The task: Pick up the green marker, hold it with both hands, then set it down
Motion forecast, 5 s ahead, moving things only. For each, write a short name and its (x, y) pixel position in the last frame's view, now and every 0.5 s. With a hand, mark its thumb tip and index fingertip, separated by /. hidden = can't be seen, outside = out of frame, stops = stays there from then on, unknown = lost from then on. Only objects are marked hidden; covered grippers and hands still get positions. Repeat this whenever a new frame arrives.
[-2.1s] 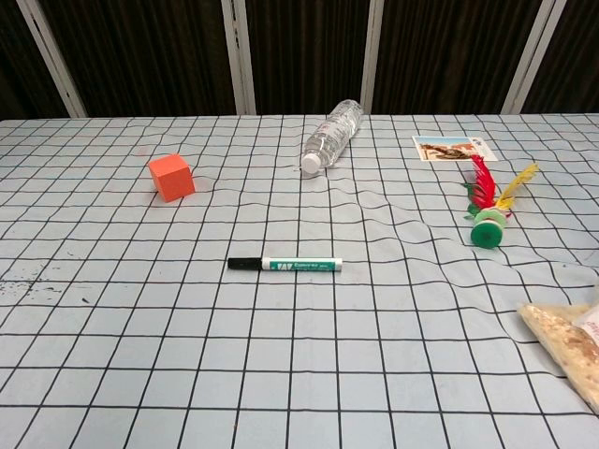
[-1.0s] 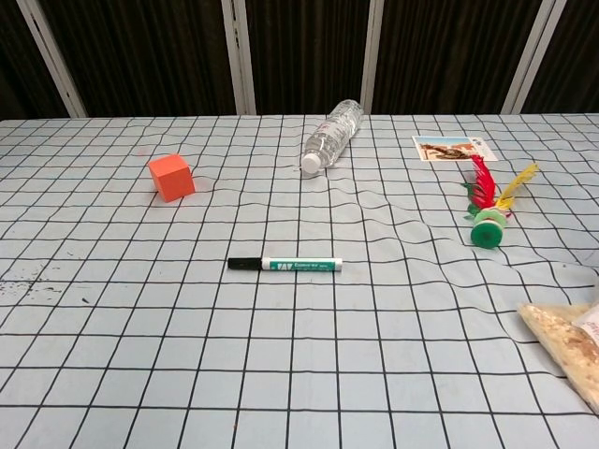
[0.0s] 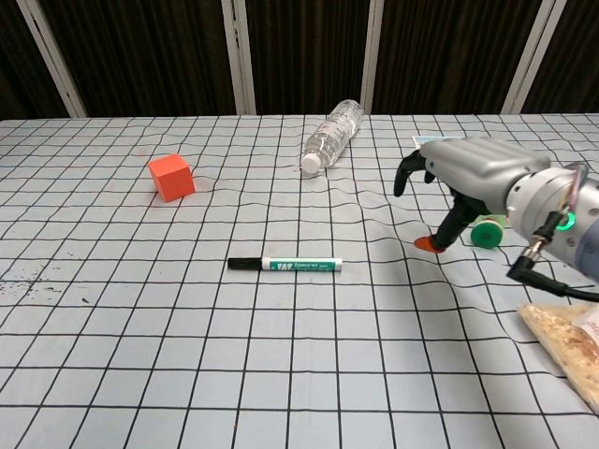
green and white marker: (296, 265) (296, 265) (296, 265) (296, 265) (296, 262) (296, 261) (296, 262) (294, 259) (287, 248) (297, 200) (334, 106)
black marker cap: (244, 264) (244, 264) (244, 264) (244, 264) (245, 262) (245, 261) (245, 262) (242, 261) (235, 250) (239, 200) (267, 104)
right robot hand: (417, 242)/(398, 194) (347, 273)/(335, 229) (319, 279)/(313, 244) (315, 277)/(312, 248) (313, 270)/(312, 250) (313, 268)/(313, 253) (313, 271)/(314, 256) (311, 268)/(312, 253) (306, 256)/(305, 241) (318, 209)/(318, 192) (360, 115)/(360, 96)

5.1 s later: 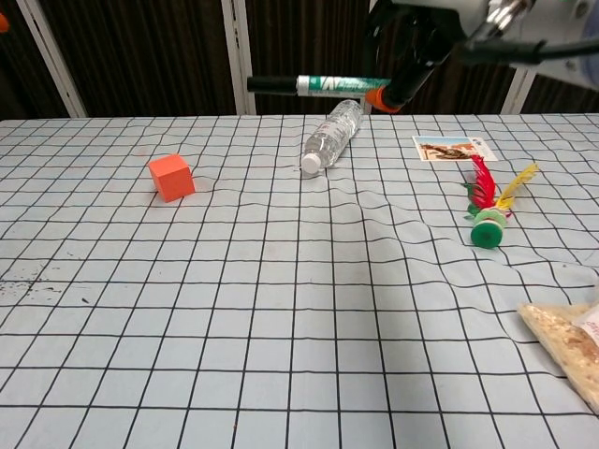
green and white marker: (342, 87) (316, 46) (312, 70) (320, 77) (309, 73) (317, 73) (323, 74) (326, 75) (327, 76) (331, 74) (341, 78)
black marker cap: (272, 85) (229, 42) (227, 67) (238, 74) (226, 68) (235, 69) (241, 68) (245, 69) (245, 71) (244, 67) (228, 66)
left robot hand: (0, 98)/(5, 26) (120, 92)/(139, 31) (145, 41)/(156, 1) (144, 74)/(159, 16) (176, 109)/(191, 50) (206, 97)/(218, 45) (225, 92)/(231, 52) (232, 85)/(235, 51) (234, 85)/(234, 56) (232, 80)/(232, 53) (217, 80)/(216, 52)
right robot hand: (369, 96)/(369, 77) (345, 55)/(360, 36) (339, 80)/(340, 58) (345, 86)/(349, 65) (335, 82)/(338, 62) (344, 82)/(347, 62) (349, 82)/(352, 63) (353, 84)/(355, 64) (355, 84)/(356, 65) (359, 83)/(361, 64) (370, 87)/(372, 68)

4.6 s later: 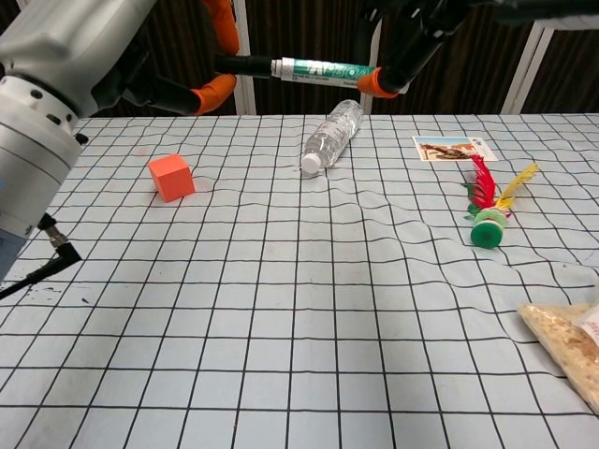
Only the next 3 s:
green and white marker: (332, 74) (343, 79) (369, 115) (368, 199) (347, 273) (343, 294) (343, 296)
black marker cap: (243, 65) (225, 66) (124, 82) (63, 184) (68, 268) (72, 286) (72, 287)
left robot hand: (232, 79)/(231, 51) (213, 80)/(212, 52) (115, 96)/(113, 69) (55, 197)/(54, 174) (102, 269)/(111, 240) (124, 266)/(136, 195) (36, 210)/(43, 107)
right robot hand: (360, 82)/(362, 64) (373, 88)/(375, 69) (402, 126)/(400, 106) (395, 210)/(394, 191) (371, 284)/(371, 267) (370, 300)/(360, 279) (393, 302)/(373, 222)

